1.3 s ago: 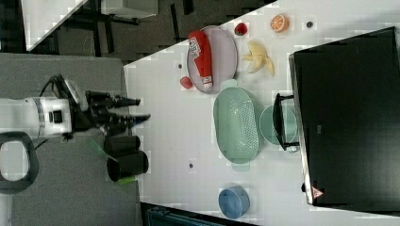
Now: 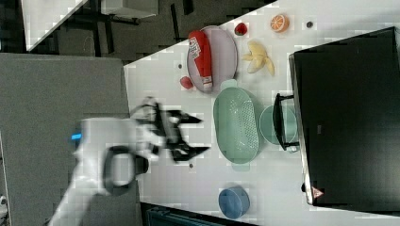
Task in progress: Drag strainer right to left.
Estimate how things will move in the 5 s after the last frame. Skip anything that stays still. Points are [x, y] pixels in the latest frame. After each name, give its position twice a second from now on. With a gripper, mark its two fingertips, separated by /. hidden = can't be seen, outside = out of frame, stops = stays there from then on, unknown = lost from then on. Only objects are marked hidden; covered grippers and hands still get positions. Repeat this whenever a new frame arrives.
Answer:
green oval strainer: [236, 125] [236, 125] [232, 127] [225, 131] [217, 134] [203, 134] [186, 133] [181, 135] [174, 136] [164, 137] [163, 139]
black robot gripper: [203, 120]/[211, 148] [222, 127]/[226, 152] [227, 129]/[229, 154] [220, 129]/[223, 153] [213, 129]/[216, 152] [201, 128]/[204, 150] [186, 126]/[191, 147] [181, 126]/[182, 147] [172, 128]/[172, 148] [161, 131]/[163, 150] [149, 134]/[150, 153]

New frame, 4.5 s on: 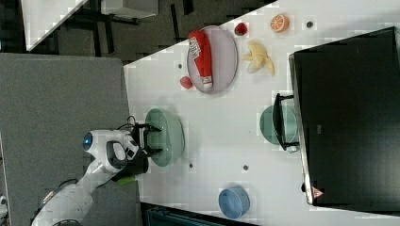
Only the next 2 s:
black robot gripper: [162, 130]/[163, 150] [150, 134]/[150, 153] [147, 132]/[150, 153] [159, 123]/[170, 152] [171, 114]/[189, 150]

